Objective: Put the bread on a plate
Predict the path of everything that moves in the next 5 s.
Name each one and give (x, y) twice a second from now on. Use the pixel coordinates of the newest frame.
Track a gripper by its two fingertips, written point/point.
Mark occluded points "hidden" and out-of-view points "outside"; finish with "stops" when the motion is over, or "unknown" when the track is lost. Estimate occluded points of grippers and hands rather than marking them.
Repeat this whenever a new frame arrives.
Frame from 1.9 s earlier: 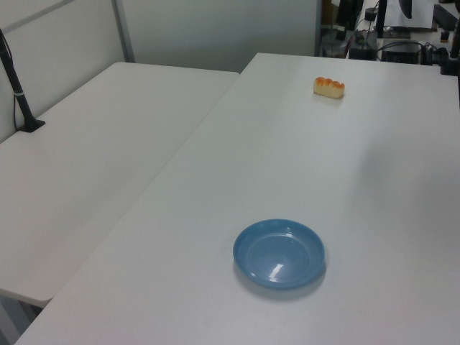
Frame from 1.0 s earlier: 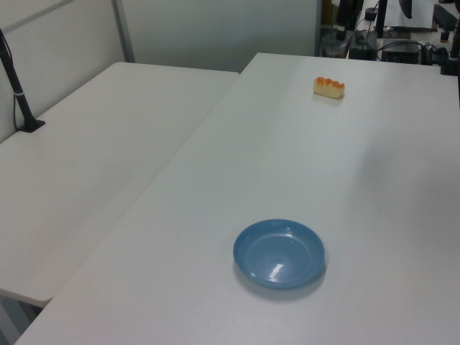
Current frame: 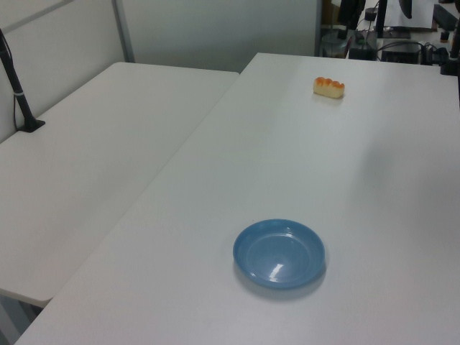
gripper: (351, 31)/(341, 40) (349, 32)/(340, 41) (348, 32)/(339, 42) (348, 32)/(339, 42) (353, 28)/(342, 37) (359, 24)/(347, 33) (355, 49)/(337, 58) (351, 68)/(331, 77) (346, 76)/(327, 85) (342, 82)/(324, 91) (338, 86)/(329, 91)

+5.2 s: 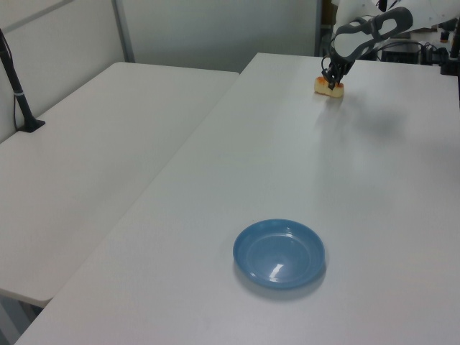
small bread loaf: (329, 87) (319, 71) (307, 57) (290, 87) (277, 149) (270, 210) (268, 241) (269, 247) stops
gripper: (335, 87)/(331, 90) (326, 70)/(323, 72) (314, 55)/(311, 57) (299, 80)/(296, 82) (286, 145)/(283, 148) (278, 206)/(276, 210) (275, 240)/(273, 245) (280, 240)/(275, 252) (287, 214)/(272, 240) (311, 120)/(299, 141) (335, 58)/(329, 74)

